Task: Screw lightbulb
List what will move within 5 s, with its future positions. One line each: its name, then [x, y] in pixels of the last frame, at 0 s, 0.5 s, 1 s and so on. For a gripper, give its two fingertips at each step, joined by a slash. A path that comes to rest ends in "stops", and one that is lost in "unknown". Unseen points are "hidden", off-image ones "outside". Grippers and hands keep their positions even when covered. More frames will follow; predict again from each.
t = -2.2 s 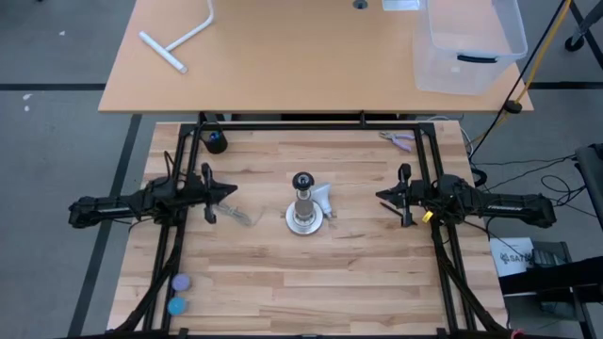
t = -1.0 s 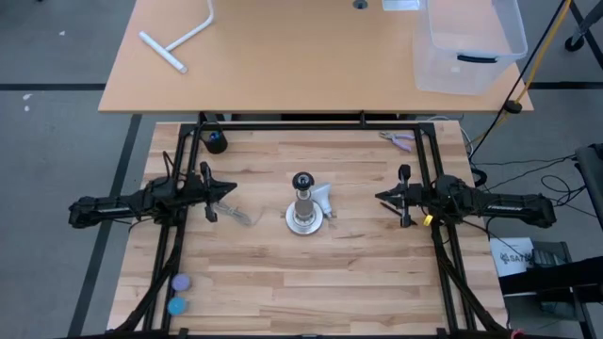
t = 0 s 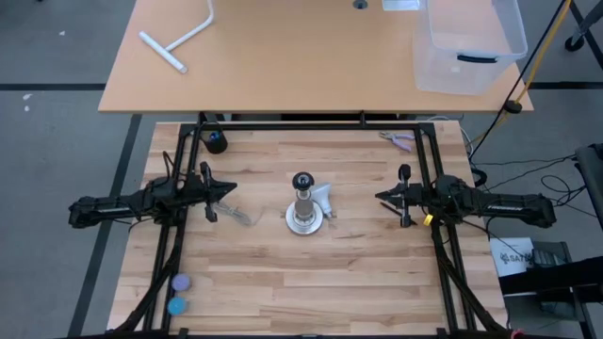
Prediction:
robot's right gripper: [375, 196]/[375, 196] [375, 196]/[375, 196] [378, 177]/[378, 177] stops

